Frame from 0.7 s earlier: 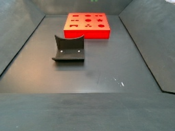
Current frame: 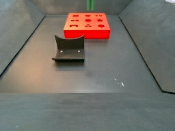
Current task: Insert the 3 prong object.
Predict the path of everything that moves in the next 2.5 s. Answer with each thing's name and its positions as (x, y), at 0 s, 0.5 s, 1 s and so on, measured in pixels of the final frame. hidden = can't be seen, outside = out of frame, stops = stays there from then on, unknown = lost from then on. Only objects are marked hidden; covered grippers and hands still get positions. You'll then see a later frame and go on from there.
green three-prong object: (91, 5) (86, 10) (87, 12) (87, 13) (89, 13) (89, 13)

